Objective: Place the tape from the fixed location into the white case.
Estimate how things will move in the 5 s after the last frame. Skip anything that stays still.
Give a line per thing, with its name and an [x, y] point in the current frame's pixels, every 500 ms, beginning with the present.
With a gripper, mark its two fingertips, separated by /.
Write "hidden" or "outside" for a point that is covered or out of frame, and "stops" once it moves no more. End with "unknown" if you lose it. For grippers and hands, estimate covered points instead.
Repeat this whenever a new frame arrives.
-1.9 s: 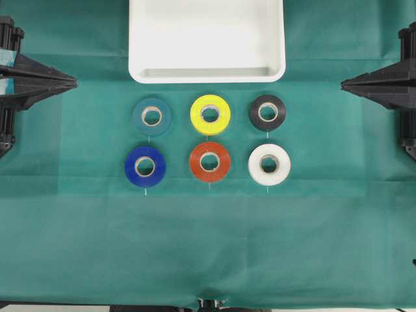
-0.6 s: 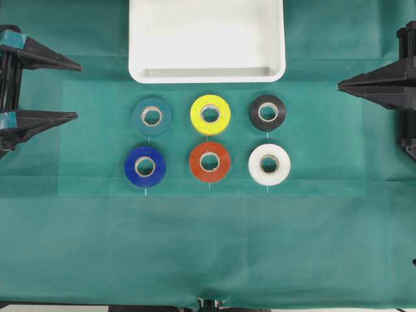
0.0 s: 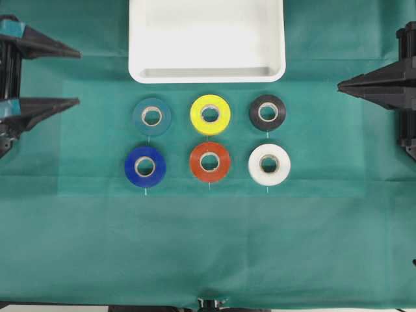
robot's left gripper: [80, 49]/[78, 109] [79, 38]/[80, 97] [109, 37]/[111, 96] [148, 37]/[151, 95] [149, 42]/[153, 97] [141, 59]/[151, 108] [132, 68]/[150, 113] [134, 67]/[153, 112] [134, 67]/[153, 112] [138, 81]/[157, 124] [143, 96]/[163, 134]
robot's right gripper: [363, 79]/[363, 75] [364, 79]/[364, 75] [362, 79]/[362, 75] [362, 80]/[361, 76] [361, 80]/[361, 76] [359, 81]/[359, 77] [355, 82]/[355, 78] stops

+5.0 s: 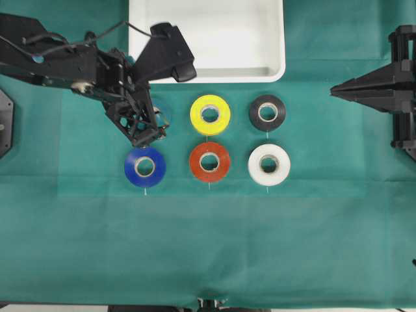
teal tape roll: [151, 116] [151, 116] [151, 116] [151, 116] [151, 116] [151, 116] [151, 116] [150, 115] [148, 110] [145, 101] [139, 92]
robot's left gripper: [143, 96]/[163, 134] [148, 105]/[168, 142] [151, 111]/[170, 147] [148, 115]/[167, 150] [148, 115]/[167, 151] [155, 126]/[160, 135] [156, 127]/[160, 134] [156, 126]/[160, 133] [155, 121]/[160, 129] [153, 114]/[157, 123] [140, 99]/[144, 109]

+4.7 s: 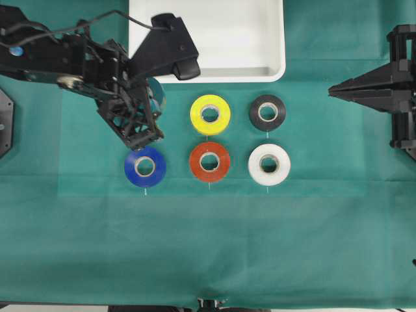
teal tape roll: [144, 97] [136, 88] [128, 79] [123, 73] [119, 49] [113, 9] [118, 0] hidden hidden hidden hidden
robot's left gripper: [150, 109]/[154, 118] [133, 94]/[137, 104] [129, 88]/[133, 100] [129, 88]/[133, 100] [129, 69]/[134, 79] [120, 11]/[126, 21] [123, 8]/[129, 18] outside/[173, 9] outside stops

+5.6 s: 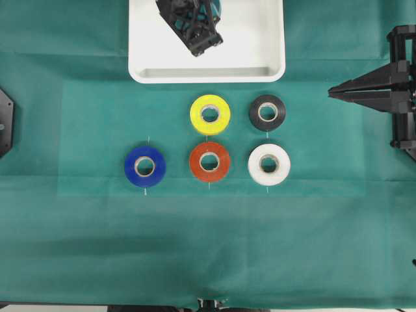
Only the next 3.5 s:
teal tape roll: [200, 8] [201, 25] [199, 31] [197, 35] [194, 39] stops
robot's left gripper: [207, 16]/[212, 25] [208, 34]/[212, 42] [204, 43]/[207, 51] [203, 42]/[206, 49] [196, 28]/[213, 64] [195, 26]/[212, 61] [196, 14]/[213, 52] [197, 6]/[215, 46]

